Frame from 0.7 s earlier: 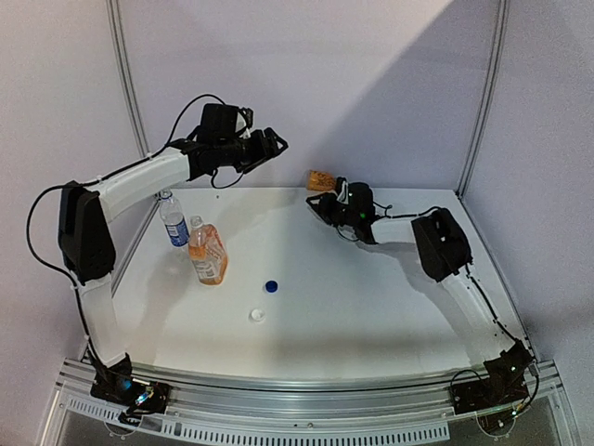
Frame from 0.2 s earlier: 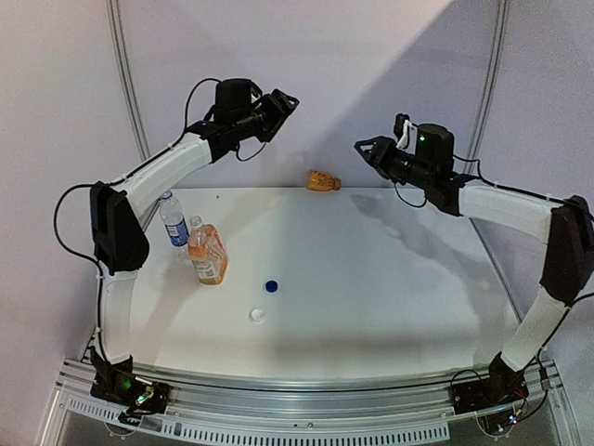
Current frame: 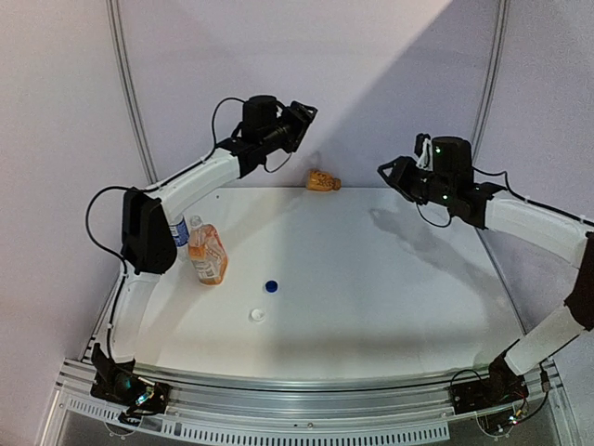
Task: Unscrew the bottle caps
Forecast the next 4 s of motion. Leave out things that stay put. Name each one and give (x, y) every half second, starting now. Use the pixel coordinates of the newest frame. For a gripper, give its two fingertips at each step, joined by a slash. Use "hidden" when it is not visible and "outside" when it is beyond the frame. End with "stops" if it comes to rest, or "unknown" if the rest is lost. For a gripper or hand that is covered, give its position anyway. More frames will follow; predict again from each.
robot's left gripper: (304, 130)/(315, 110) (306, 162)/(312, 143) (293, 189)/(297, 170) (290, 185)/(293, 167) (292, 184)/(301, 168) (285, 121)/(301, 106) (255, 131)/(282, 125) (193, 163)/(223, 158) (171, 181)/(200, 175)
robot's right gripper: (380, 169)/(390, 177) (439, 199)/(450, 211) (452, 226)/(463, 239) (444, 230)/(459, 245) (427, 204)/(454, 219) (405, 175)/(440, 185) (385, 167)/(420, 175) (415, 164)/(447, 177) (423, 170)/(453, 185)

